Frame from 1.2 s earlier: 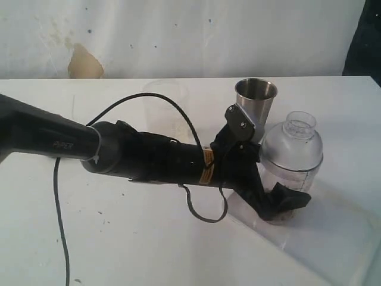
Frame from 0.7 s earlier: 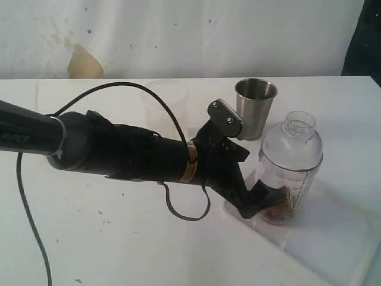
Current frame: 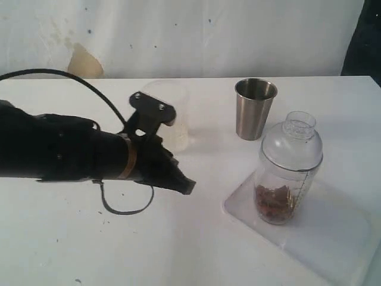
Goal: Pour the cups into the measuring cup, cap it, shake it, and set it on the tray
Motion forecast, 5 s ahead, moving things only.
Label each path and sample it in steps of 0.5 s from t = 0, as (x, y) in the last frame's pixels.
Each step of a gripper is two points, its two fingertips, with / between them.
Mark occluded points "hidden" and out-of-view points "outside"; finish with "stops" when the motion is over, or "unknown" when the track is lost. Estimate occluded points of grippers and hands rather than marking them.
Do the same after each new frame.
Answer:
robot's left gripper: (151, 181)/(151, 181) outside (8, 182)/(8, 182) outside outside outside outside outside outside stops

